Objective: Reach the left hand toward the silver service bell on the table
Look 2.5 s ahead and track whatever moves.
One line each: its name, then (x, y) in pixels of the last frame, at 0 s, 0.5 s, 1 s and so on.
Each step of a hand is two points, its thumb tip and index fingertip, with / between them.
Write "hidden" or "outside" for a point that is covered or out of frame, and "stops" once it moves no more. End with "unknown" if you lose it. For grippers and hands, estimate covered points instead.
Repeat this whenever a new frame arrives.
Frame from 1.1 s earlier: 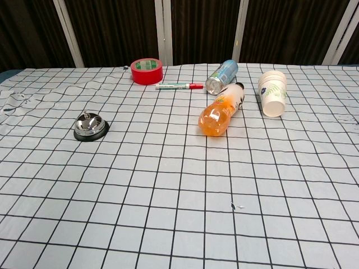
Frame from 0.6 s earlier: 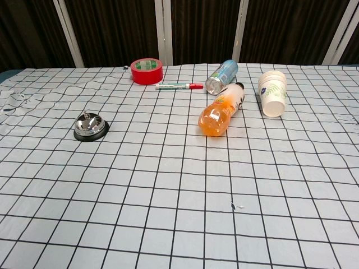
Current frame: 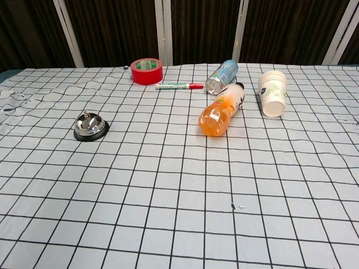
left robot hand: outside (20, 98)/(45, 75) (82, 117)/(103, 99) (104, 121)/(123, 103) (99, 101)/(122, 80) outside

